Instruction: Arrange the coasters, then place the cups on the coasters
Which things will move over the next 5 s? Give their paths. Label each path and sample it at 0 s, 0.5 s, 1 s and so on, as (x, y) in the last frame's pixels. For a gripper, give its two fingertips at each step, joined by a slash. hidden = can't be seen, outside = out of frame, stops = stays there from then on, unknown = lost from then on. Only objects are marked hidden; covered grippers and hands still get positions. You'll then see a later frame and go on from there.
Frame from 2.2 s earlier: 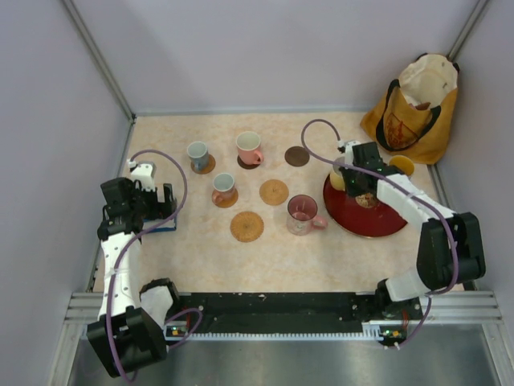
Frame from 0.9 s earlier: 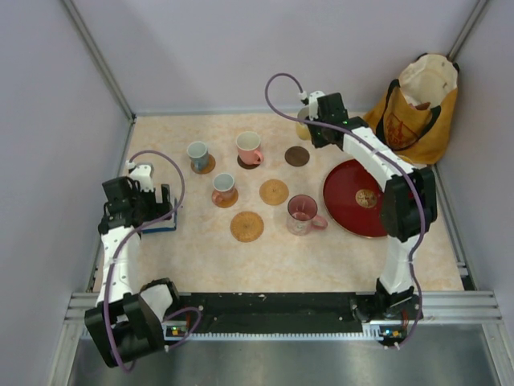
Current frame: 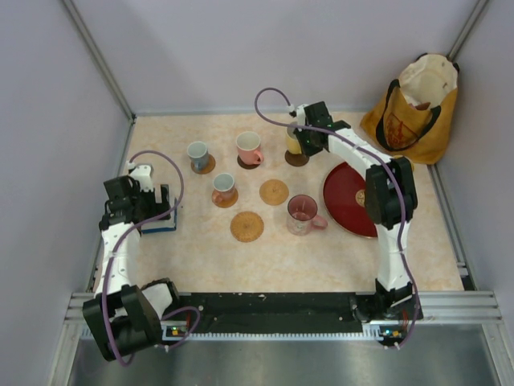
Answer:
robot's right gripper: (303, 153)/(305, 152) (303, 155)/(305, 153) (304, 155)/(306, 154) (305, 159)/(307, 158) (305, 160)/(308, 159) (305, 160)/(308, 159) (304, 161)/(309, 158) (298, 164)/(316, 153) (302, 151)/(323, 136) (319, 193)/(333, 171) (321, 225)/(332, 205)

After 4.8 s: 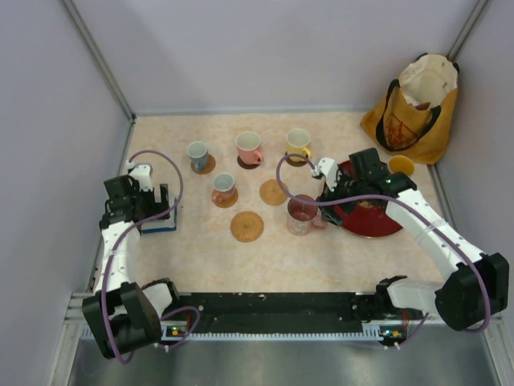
large pink patterned mug: (304, 215) (302, 214) (300, 212) (299, 211) (303, 209) (305, 196) (295, 179) (283, 175) (278, 175) (275, 177) (273, 180)
robot's right gripper: (322, 218)/(333, 196) (316, 225)/(327, 207) (312, 231)/(319, 218) (311, 224)/(313, 221) (315, 223)/(317, 219) (319, 209)/(322, 206) (307, 186)/(310, 183) (292, 187)/(295, 184) (287, 187)/(290, 184) (283, 186)/(287, 184) (282, 190)/(286, 187)

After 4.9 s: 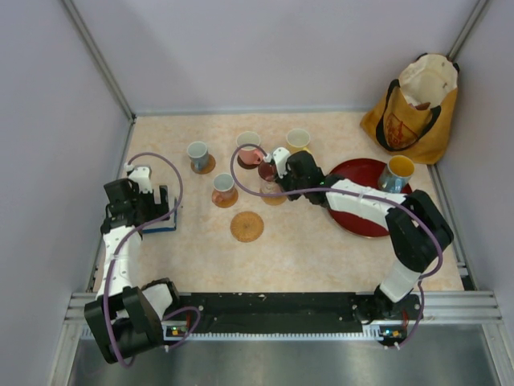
robot's right gripper: (282, 189)/(285, 186) (283, 191)/(286, 188) (283, 192)/(286, 188) (283, 193)/(286, 190) (283, 193)/(286, 190) (283, 193)/(286, 190) (279, 195)/(288, 186) (275, 186)/(294, 166) (249, 203)/(262, 174) (245, 224)/(252, 197) (246, 226)/(253, 200)

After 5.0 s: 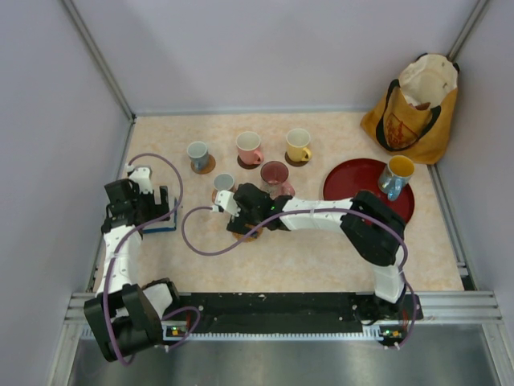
robot's right gripper: (246, 226)/(253, 200) (246, 227)/(254, 201) (247, 228)/(254, 201) (247, 228)/(254, 202) (249, 229)/(255, 203) (244, 217)/(252, 189) (309, 143)/(337, 125) (392, 162)/(426, 162) (391, 179)/(420, 182) (384, 191)/(404, 194) (389, 192)/(395, 193)

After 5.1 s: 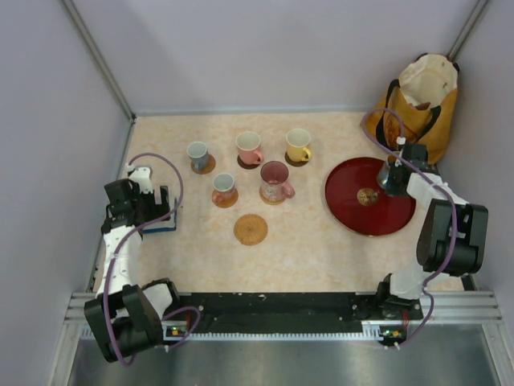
blue mug with yellow interior: (394, 173) (393, 174) (385, 169) (353, 162) (317, 159) (283, 178) (259, 197) (253, 205) (246, 214) (248, 217) (249, 220)
robot's right gripper: (390, 192)/(394, 193) (389, 193)/(394, 194) (388, 188)/(393, 188) (358, 180)/(363, 178) (328, 171)/(333, 168) (296, 184)/(298, 180) (271, 208)/(272, 203) (262, 222)/(264, 218) (258, 222)/(261, 219) (261, 227)/(263, 223) (261, 228)/(264, 224)

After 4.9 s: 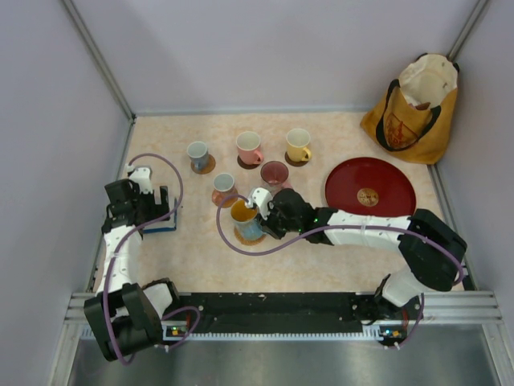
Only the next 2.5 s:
robot's left gripper: (141, 209)/(168, 209) (141, 209)/(168, 209) (141, 209)/(168, 209) (141, 209)/(168, 209) (133, 198)/(162, 199) (113, 139)/(148, 143)
robot's right gripper: (261, 228)/(264, 224) (262, 228)/(264, 224) (260, 230)/(264, 223) (257, 238)/(268, 212) (279, 180)/(301, 153) (399, 113)/(444, 111)

